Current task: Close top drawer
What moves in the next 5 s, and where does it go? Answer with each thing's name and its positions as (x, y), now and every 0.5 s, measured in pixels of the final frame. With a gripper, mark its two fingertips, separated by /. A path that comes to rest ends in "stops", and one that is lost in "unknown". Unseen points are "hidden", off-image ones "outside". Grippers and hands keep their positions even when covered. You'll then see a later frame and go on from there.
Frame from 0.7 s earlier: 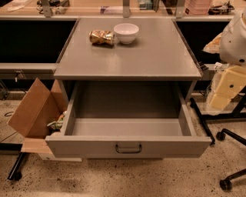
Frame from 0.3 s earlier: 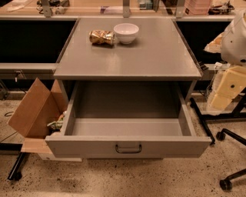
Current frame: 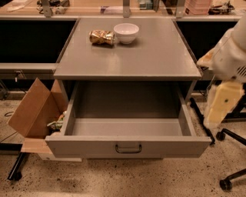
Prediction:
grey top drawer: (128, 121) (128, 121) (128, 121) (128, 121) (128, 121) (128, 121) (128, 121) (128, 119) (128, 114) (127, 108) (127, 106)
robot gripper with yellow fingers: (198, 63)/(209, 126) (185, 97)/(204, 157) (179, 129)/(194, 171) (176, 153)/(184, 173) (175, 162)/(176, 169) (171, 159)/(172, 165) (171, 159)/(172, 165) (170, 153)/(173, 166) (169, 135)/(177, 167) (167, 123)/(176, 157) (165, 121)/(169, 138)

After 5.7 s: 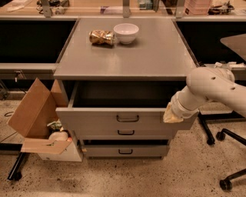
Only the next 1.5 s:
grey top drawer: (127, 106) (127, 103) (127, 100) (127, 98)
robot gripper with yellow fingers: (164, 117)/(165, 121) (162, 111)/(166, 125) (161, 104)/(167, 129) (160, 100)/(168, 131)

